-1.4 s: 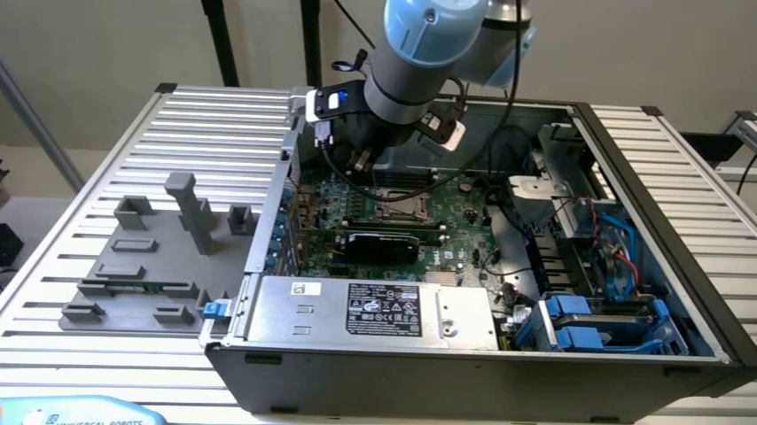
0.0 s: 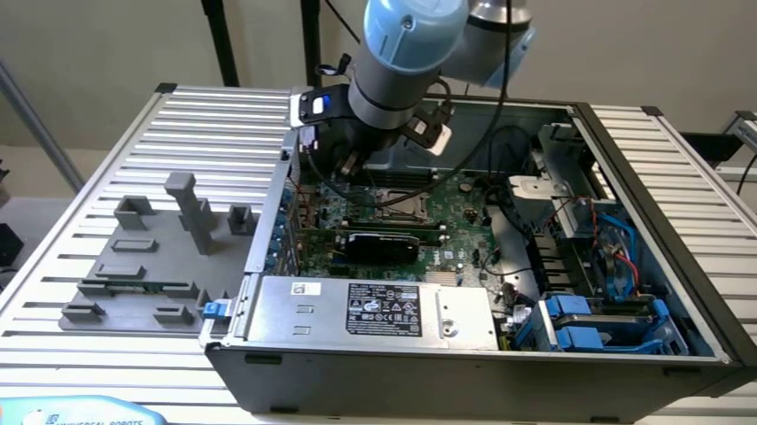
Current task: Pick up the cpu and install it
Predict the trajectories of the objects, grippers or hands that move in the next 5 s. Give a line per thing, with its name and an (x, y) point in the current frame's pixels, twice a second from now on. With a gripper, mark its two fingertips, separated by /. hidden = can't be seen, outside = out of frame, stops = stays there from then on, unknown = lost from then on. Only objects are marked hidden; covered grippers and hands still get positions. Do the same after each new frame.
metal CPU socket cover: (370, 192) (370, 192) (370, 192) (370, 192) (370, 192) (370, 192) (370, 192) (370, 192) (372, 192) (375, 193) (386, 194)

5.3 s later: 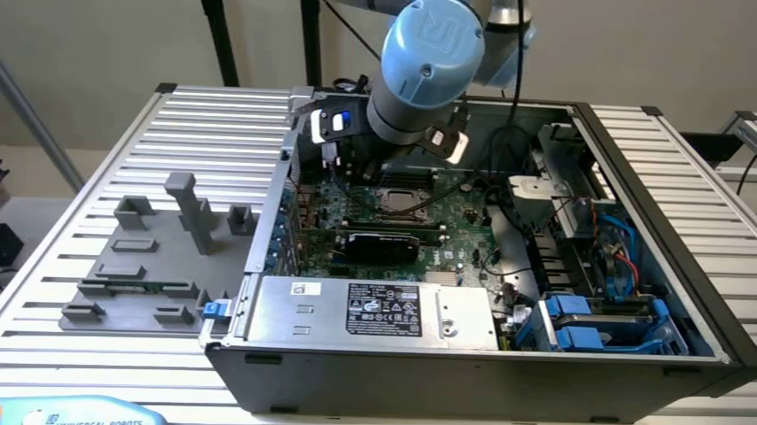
gripper: (373, 163)/(373, 163) (384, 166)/(384, 166) (384, 167)/(384, 167) (384, 171)/(384, 171) (382, 173)/(383, 173) (381, 177)/(381, 176) (381, 181)/(381, 181) (381, 180)/(381, 180) (382, 182)/(382, 181) (385, 182)/(385, 182) (388, 183)/(388, 182)

